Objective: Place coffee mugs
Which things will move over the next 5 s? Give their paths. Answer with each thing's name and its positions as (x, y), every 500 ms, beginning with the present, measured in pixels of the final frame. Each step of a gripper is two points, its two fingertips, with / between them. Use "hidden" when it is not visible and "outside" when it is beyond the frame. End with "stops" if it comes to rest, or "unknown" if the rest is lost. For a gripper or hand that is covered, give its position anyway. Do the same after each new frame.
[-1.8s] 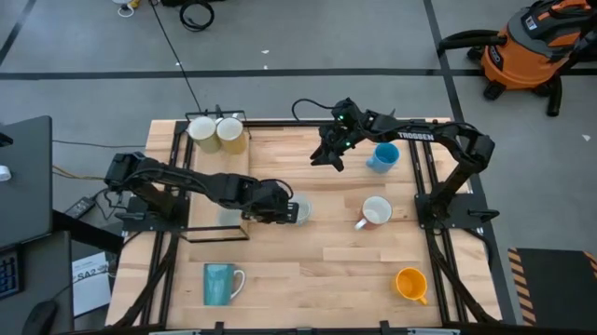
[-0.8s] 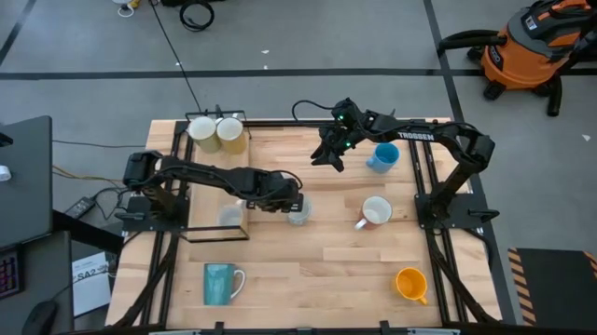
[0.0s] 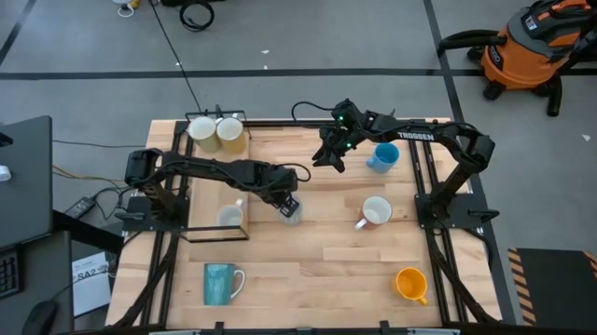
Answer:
pale gray mug: (290, 210) (285, 207) (282, 207) (286, 195) (252, 181) (217, 166) (203, 192) (198, 209) (199, 218) stops
robot's left gripper: (283, 199)/(284, 200) (284, 195)/(284, 196) (285, 194)/(285, 195) (289, 182)/(289, 183) (260, 159)/(260, 159) (216, 154)/(216, 154) (202, 179)/(202, 180) (201, 200)/(201, 201) (206, 209)/(206, 210) stops

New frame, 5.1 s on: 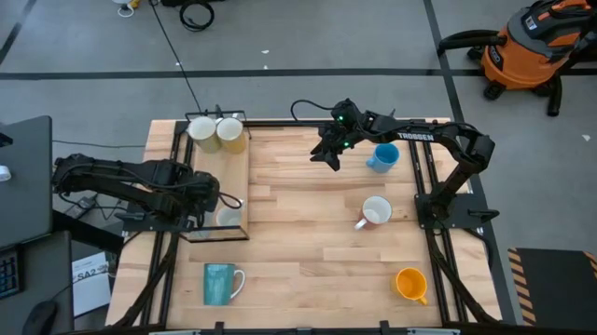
robot's left gripper: (206, 208)/(205, 211) (206, 208)/(205, 211) (207, 203)/(204, 213) (207, 203)/(204, 213) (199, 197)/(196, 207) (225, 199)/(224, 210) (232, 250)/(229, 262) (213, 266)/(213, 278) (218, 261)/(218, 272) (222, 256)/(224, 268) (245, 264)/(244, 276)
robot's right gripper: (310, 160)/(311, 154) (310, 160)/(311, 154) (310, 160)/(311, 154) (310, 160)/(311, 154) (310, 160)/(311, 154) (310, 160)/(311, 154) (310, 163)/(310, 156) (308, 171)/(307, 165) (307, 176)/(306, 169) (306, 181)/(305, 174) (307, 186)/(305, 179)

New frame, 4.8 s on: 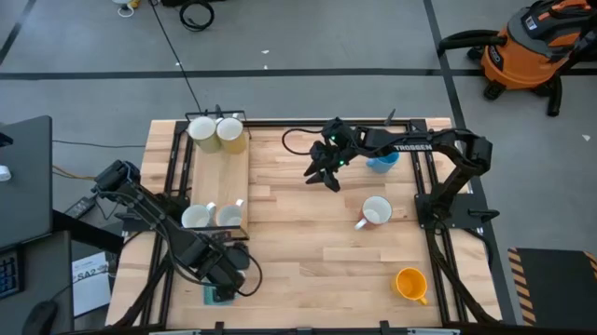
teal mug with white handle: (221, 284) (221, 284) (221, 284) (221, 284) (221, 284) (220, 283) (221, 283) (233, 281) (273, 275) (298, 264) (302, 262)
robot's left gripper: (234, 264)/(235, 276) (252, 262)/(249, 273) (251, 266)/(245, 276) (251, 272)/(242, 279) (253, 271)/(244, 277) (250, 274)/(240, 278) (252, 272)/(243, 276) (260, 263)/(250, 268) (291, 251)/(283, 257) (310, 219)/(304, 227) (312, 207)/(307, 216)
robot's right gripper: (306, 183)/(304, 176) (311, 189)/(309, 182) (315, 188)/(313, 181) (320, 186)/(317, 178) (321, 193)/(317, 185) (321, 194)/(317, 186) (321, 194)/(318, 186) (321, 194)/(318, 186) (321, 194)/(318, 186) (321, 194)/(318, 186) (327, 194)/(323, 186)

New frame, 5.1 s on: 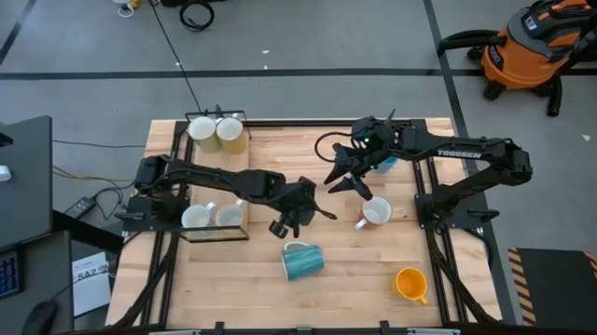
teal mug with white handle: (302, 262) (302, 262) (303, 261) (304, 261) (308, 262) (313, 263) (302, 249) (284, 216) (272, 176) (270, 173) (271, 181)
robot's left gripper: (309, 210)/(304, 219) (282, 245)/(276, 253) (280, 248)/(276, 257) (291, 246)/(287, 255) (299, 247)/(296, 256) (303, 249)/(302, 249) (292, 239)/(292, 240) (275, 195)/(275, 196) (264, 162)/(264, 163) (261, 160)/(261, 161) (265, 166)/(265, 167)
robot's right gripper: (329, 193)/(325, 184) (335, 191)/(331, 182) (334, 194)/(330, 185) (335, 198)/(330, 190) (335, 198)/(330, 190) (334, 197)/(330, 188) (333, 195)/(329, 185) (334, 195)/(330, 186) (336, 188)/(333, 179) stops

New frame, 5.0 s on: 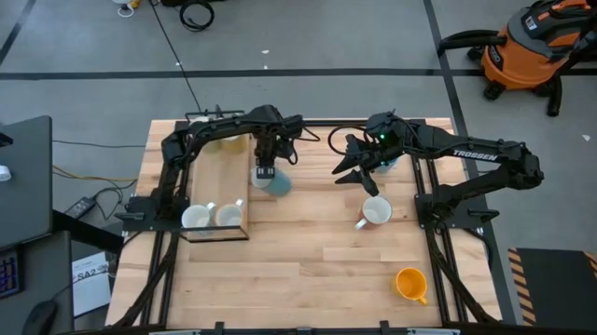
robot's left gripper: (265, 166)/(265, 167) (267, 167)/(267, 168) (260, 167)/(260, 168) (260, 165)/(260, 167) (269, 164)/(269, 170) (280, 150)/(281, 158) (270, 146)/(273, 153) (259, 157)/(263, 163) (264, 163)/(269, 168) (261, 159)/(266, 165) (262, 165)/(267, 170)

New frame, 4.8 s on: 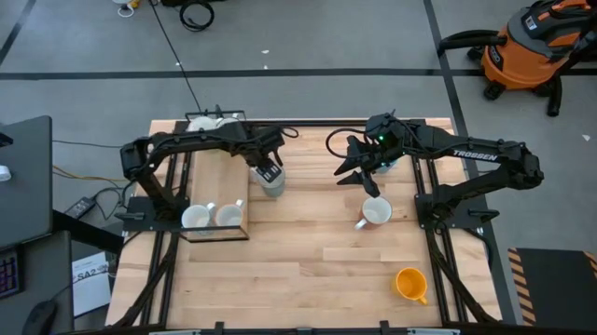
teal mug with white handle: (271, 181) (271, 180) (272, 179) (271, 176) (251, 164) (221, 164) (210, 163) (207, 158) stops
robot's left gripper: (262, 162)/(267, 167) (262, 165)/(267, 170) (264, 167)/(265, 168) (266, 163)/(266, 164) (247, 152)/(247, 153) (213, 151)/(213, 152) (203, 154)/(204, 154) (199, 146)/(200, 147) stops

